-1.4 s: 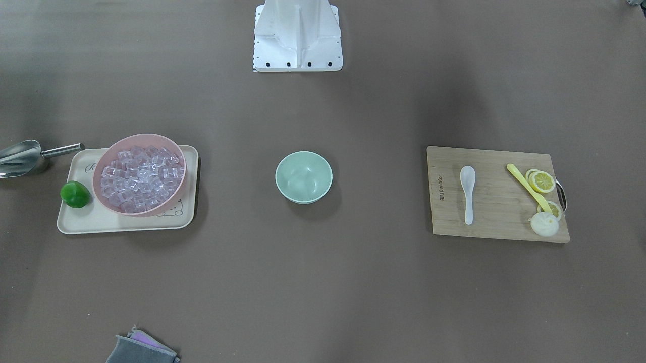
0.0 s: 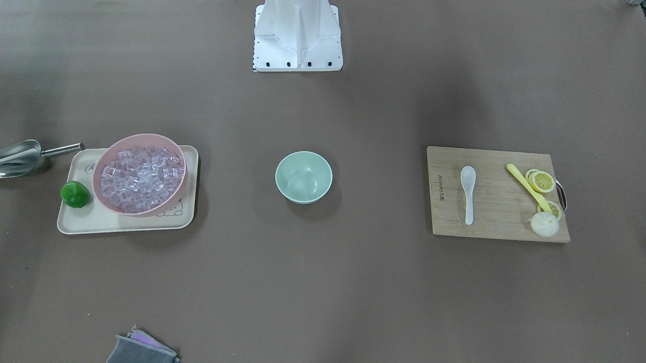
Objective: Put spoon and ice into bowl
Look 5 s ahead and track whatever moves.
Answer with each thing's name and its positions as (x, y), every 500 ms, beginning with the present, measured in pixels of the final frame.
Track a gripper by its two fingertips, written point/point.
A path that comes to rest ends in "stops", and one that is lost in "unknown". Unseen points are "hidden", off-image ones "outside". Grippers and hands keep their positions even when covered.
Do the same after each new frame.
clear ice cube: (144, 175) (144, 175) (144, 175) (144, 175) (144, 175) (144, 175) (144, 175) (144, 175) (144, 175) (175, 175) (206, 175)
robot's left gripper: outside outside outside outside outside/(630, 153) (640, 174)/(601, 171) (639, 179)/(598, 177) (639, 178)/(599, 176) (639, 178)/(599, 176) (639, 178)/(599, 176) (614, 184)/(574, 181)
robot's right gripper: outside outside outside outside (76, 129)/(30, 137) (142, 147)/(103, 149) (150, 174)/(117, 176) (154, 176)/(125, 178) (153, 176)/(136, 177) (155, 175)/(145, 176) (205, 175)/(193, 176)

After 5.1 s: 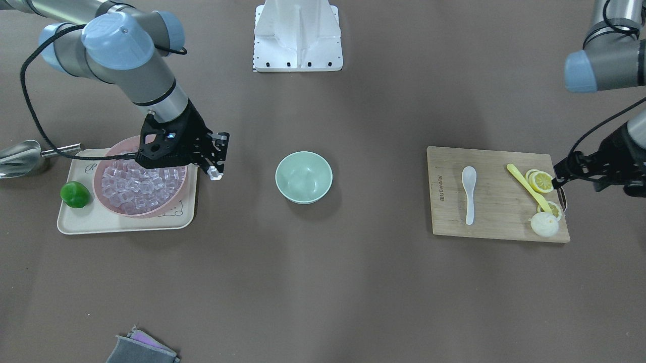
white ceramic spoon: (468, 193) (468, 193) (468, 193) (468, 193) (468, 193) (447, 188) (426, 183) (357, 179) (317, 180) (315, 184) (312, 188)
clear ice cube: (215, 174) (246, 176) (276, 177) (302, 179) (299, 187) stops
robot's left gripper: (593, 189)/(554, 186) (525, 196)/(488, 192) (507, 199)/(472, 194) (499, 202)/(466, 197) (486, 200)/(457, 196) (469, 199)/(461, 198) (442, 191)/(436, 190) (351, 181)/(345, 180) (317, 180)/(303, 178) (389, 179)/(352, 174) (571, 187)/(529, 176)
robot's right gripper: (223, 174)/(212, 174) (283, 173)/(272, 173) (307, 180)/(297, 181) (310, 180)/(300, 180) (320, 175)/(289, 177) (313, 174)/(276, 177) (276, 172)/(239, 176) (202, 182)/(163, 188) (167, 187)/(126, 194) (133, 195)/(90, 201) (9, 197)/outside

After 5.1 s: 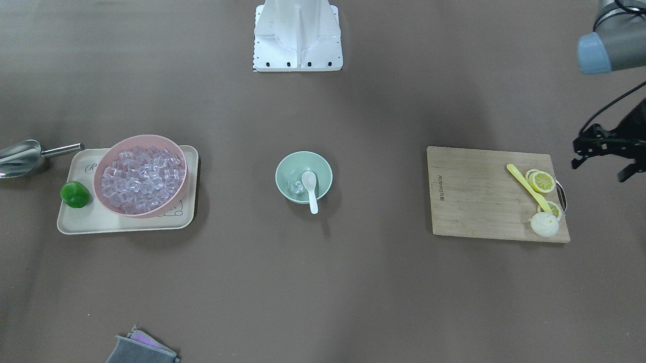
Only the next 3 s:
robot's left gripper: (615, 180)/(572, 168) outside/(630, 144) outside/(637, 144) outside/(639, 146) outside/(640, 145) outside/(638, 142) outside/(629, 133)

